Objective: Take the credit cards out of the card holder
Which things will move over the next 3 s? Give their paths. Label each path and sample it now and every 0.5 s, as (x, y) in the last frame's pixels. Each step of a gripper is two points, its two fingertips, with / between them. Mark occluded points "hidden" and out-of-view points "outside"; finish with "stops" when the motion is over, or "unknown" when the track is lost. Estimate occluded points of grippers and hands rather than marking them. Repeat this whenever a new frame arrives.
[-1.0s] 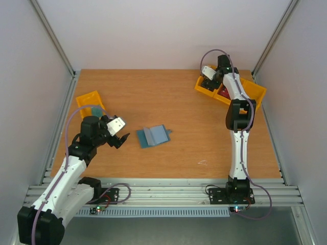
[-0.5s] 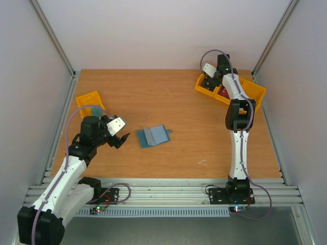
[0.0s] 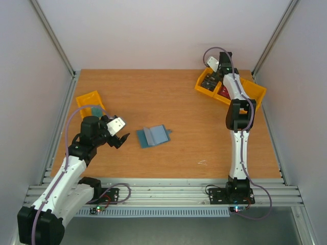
robot's left gripper: (116, 118)/(129, 134) (106, 116)/(123, 127) (89, 120)/(109, 122) (88, 125)/(108, 125) (87, 125)/(107, 124) (80, 129)/(99, 123) (87, 117)/(105, 113)
robot's right gripper: (218, 72)/(221, 64) (221, 53)/(233, 37) (215, 77)/(233, 64) (212, 104)/(230, 97) (215, 119)/(232, 114) (212, 114)/(229, 109) (211, 115)/(228, 110)

